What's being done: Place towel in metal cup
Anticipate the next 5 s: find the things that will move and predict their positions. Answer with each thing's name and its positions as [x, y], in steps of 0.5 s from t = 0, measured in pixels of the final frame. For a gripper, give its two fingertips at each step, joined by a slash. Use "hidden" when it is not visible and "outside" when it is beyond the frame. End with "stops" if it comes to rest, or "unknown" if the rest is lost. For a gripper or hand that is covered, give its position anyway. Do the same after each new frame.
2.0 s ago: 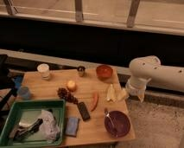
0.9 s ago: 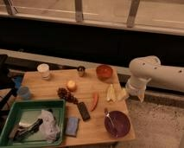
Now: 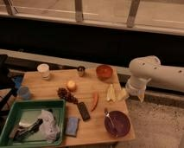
robot's right gripper: [121, 101]/[141, 100] [113, 102]/[134, 99] [93, 105]/[113, 98] [69, 118]/[90, 105] [69, 119]/[89, 106] [54, 120]/[73, 105] [42, 126]/[58, 108] [41, 127]/[57, 108] [43, 128]/[58, 112] [36, 127]/[52, 112] [40, 127]/[49, 118]

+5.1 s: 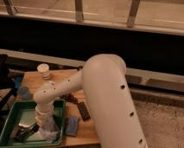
light grey-blue towel: [48, 127] [49, 126] [53, 116] [62, 105] [72, 94] [77, 84] [80, 71] [78, 62] [80, 61] [83, 61] [83, 62]
robot's right gripper: [41, 126]/[49, 119] [46, 121]/[47, 120] [53, 109]/[54, 108] [66, 95]/[67, 94] [76, 82]/[77, 82] [76, 81]/[77, 80] [81, 66]/[82, 66] [80, 55]/[81, 55] [80, 55]/[81, 55] [85, 55]/[86, 55] [84, 58]/[85, 58]

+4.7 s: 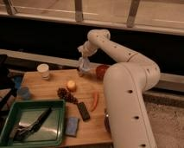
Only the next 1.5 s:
light grey-blue towel: [84, 61] [82, 63] [81, 65] [80, 67]
robot's right gripper: [86, 56]/[86, 56] [82, 59]/[86, 60] [76, 60]/[88, 61] [74, 61]/[88, 63]

